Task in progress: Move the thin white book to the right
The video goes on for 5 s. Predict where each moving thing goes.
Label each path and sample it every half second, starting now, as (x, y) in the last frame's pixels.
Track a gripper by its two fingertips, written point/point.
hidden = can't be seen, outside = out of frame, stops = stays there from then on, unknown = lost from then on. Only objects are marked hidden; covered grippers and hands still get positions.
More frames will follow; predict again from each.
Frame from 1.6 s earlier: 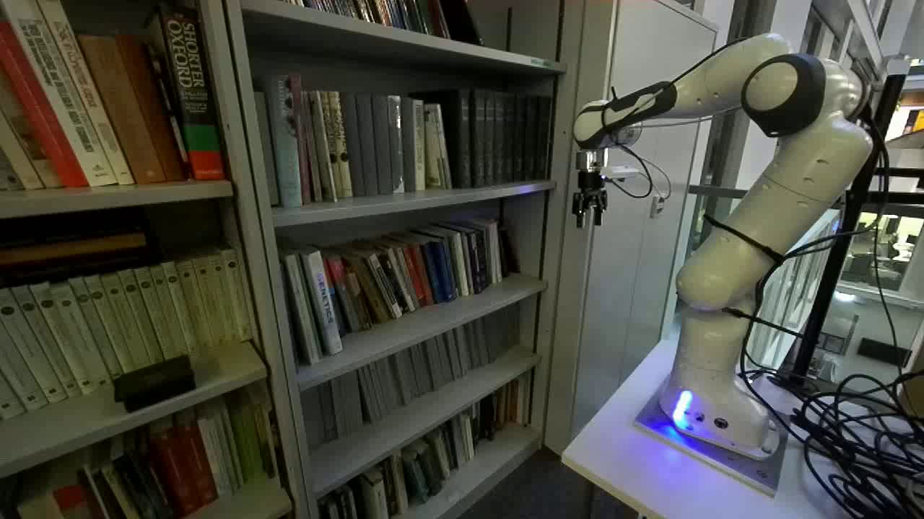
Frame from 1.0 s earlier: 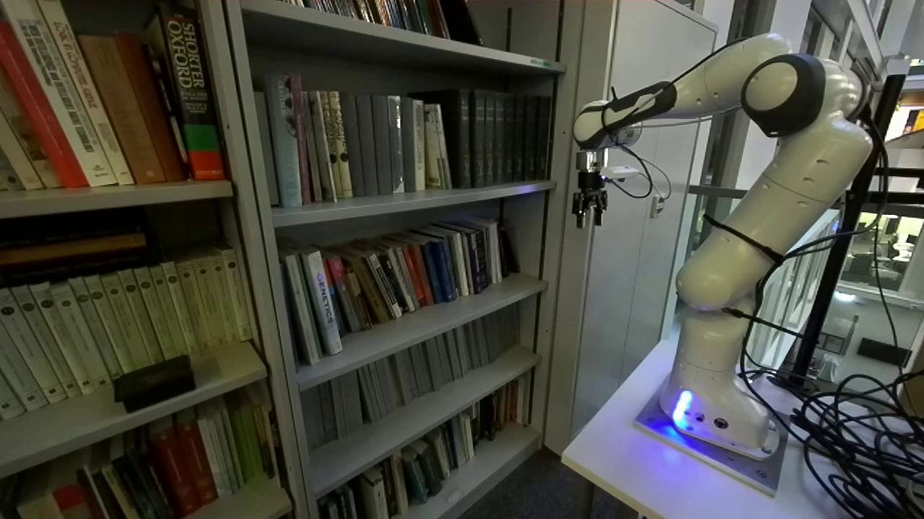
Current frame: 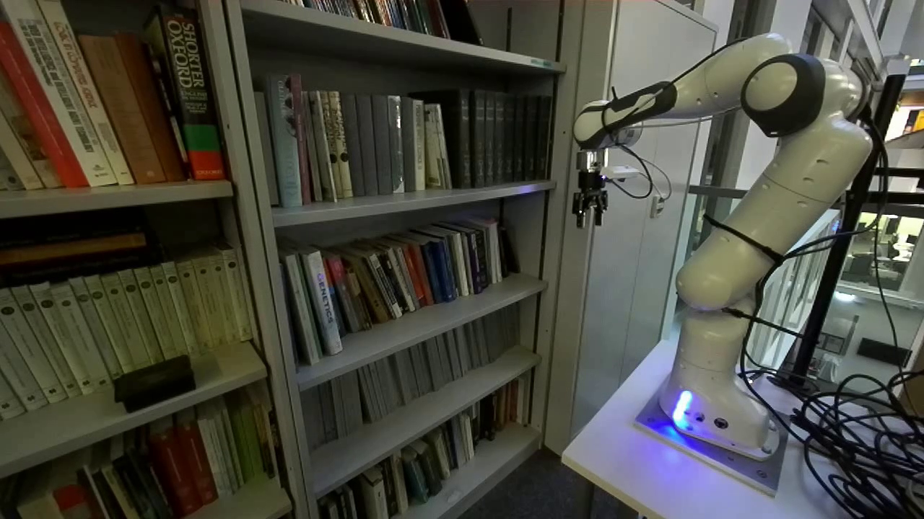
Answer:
gripper: (598, 225)/(581, 229) (602, 225)/(585, 228) (599, 227)/(584, 230) (594, 231)/(581, 236) (593, 234)/(582, 240) (594, 236)/(585, 242) (596, 239)/(591, 246) (598, 243)/(597, 251) (600, 248)/(603, 259) (599, 253)/(608, 265) (596, 253)/(610, 266)

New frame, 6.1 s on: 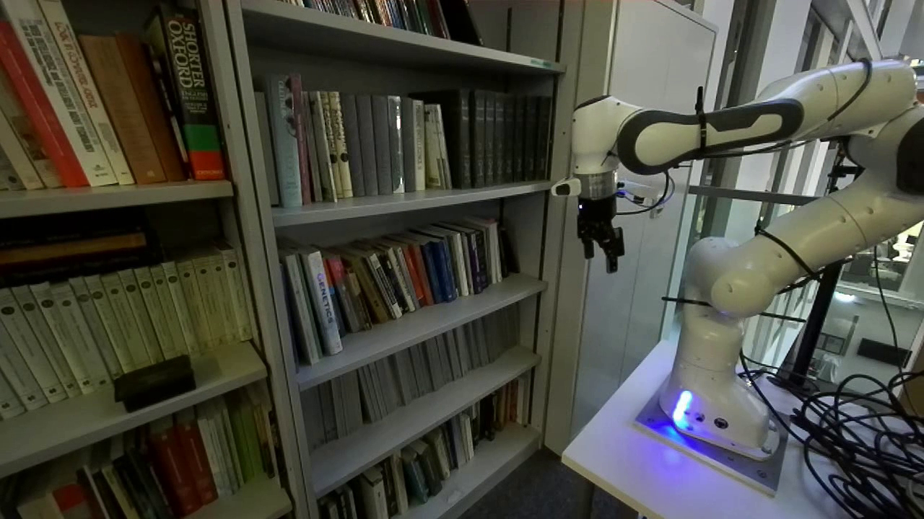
gripper: (588, 257)/(609, 271) (580, 257)/(601, 271) (571, 249)/(593, 262) (561, 233)/(585, 244) (551, 218)/(577, 226) (541, 194)/(569, 198) (532, 163)/(561, 164) (525, 148)/(552, 147) stops

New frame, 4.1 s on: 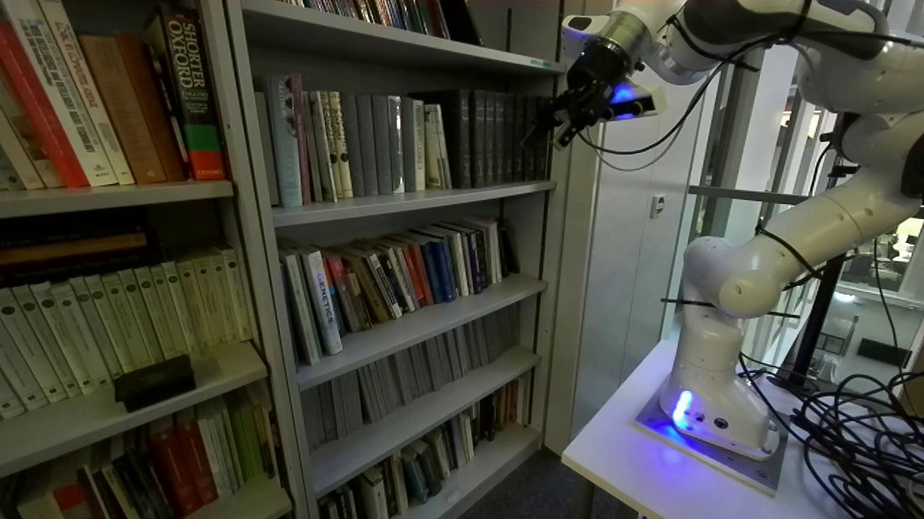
gripper: (525, 148)/(552, 147) (525, 148)/(552, 147) (525, 148)/(552, 148) (525, 149)/(552, 149) (525, 158)/(553, 159) (520, 171)/(551, 175) (496, 168)/(524, 178) (465, 152)/(490, 166) (452, 139)/(474, 155) (449, 148)/(467, 164) (447, 163)/(461, 180)

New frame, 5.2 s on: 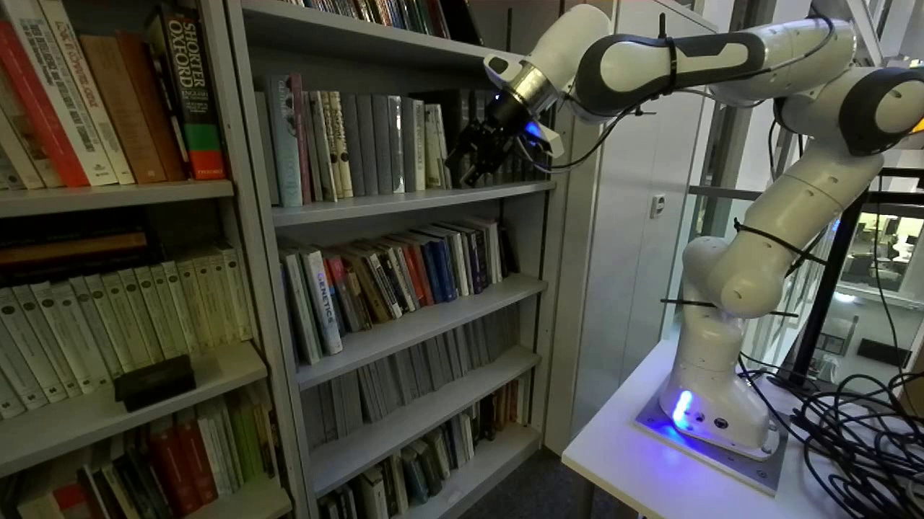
gripper: (447, 166)/(461, 184) (448, 179)/(462, 201) (442, 189)/(456, 212) (436, 184)/(448, 211) (437, 166)/(447, 195) (436, 164)/(447, 193) (436, 164)/(447, 193) (436, 165)/(447, 194) (434, 167)/(440, 196) (434, 158)/(433, 187) (431, 148)/(429, 179)

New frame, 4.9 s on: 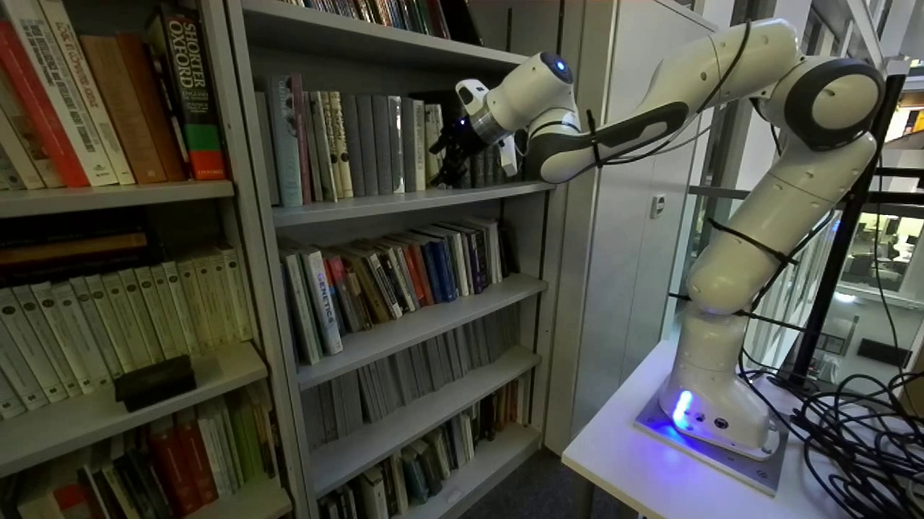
gripper: (431, 151)/(430, 181) (436, 141)/(429, 172) (436, 145)/(425, 175) (429, 154)/(414, 178) (420, 155)/(401, 172) (413, 158)/(390, 168) (408, 159)/(383, 165) (406, 163)/(379, 164) (404, 164)/(376, 166) (397, 158)/(368, 162) (394, 151)/(362, 157)

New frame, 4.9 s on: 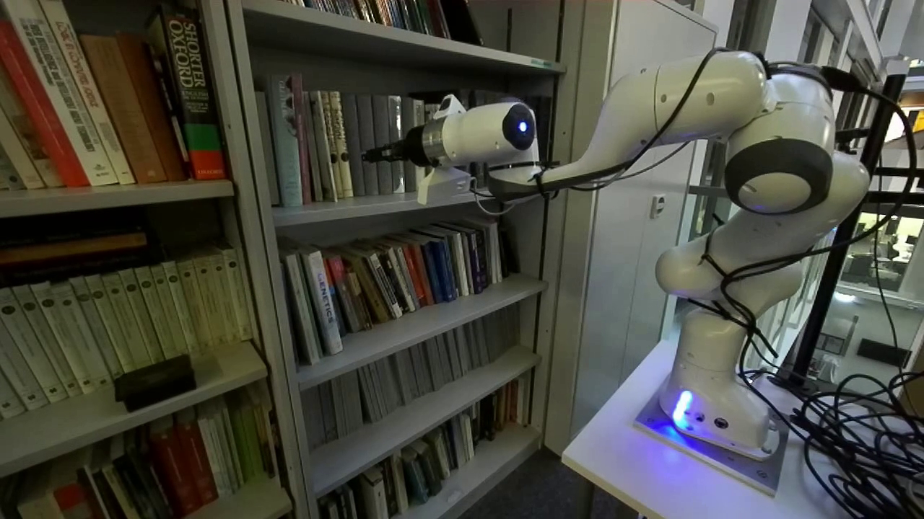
gripper: (394, 152)/(363, 157) (391, 150)/(358, 155) (387, 149)/(354, 152) (389, 146)/(354, 150) (390, 144)/(355, 149) (390, 144)/(355, 149) (390, 144)/(355, 149) (387, 151)/(352, 154) (379, 158)/(343, 158) (370, 158)/(334, 156) (362, 156)/(326, 154)

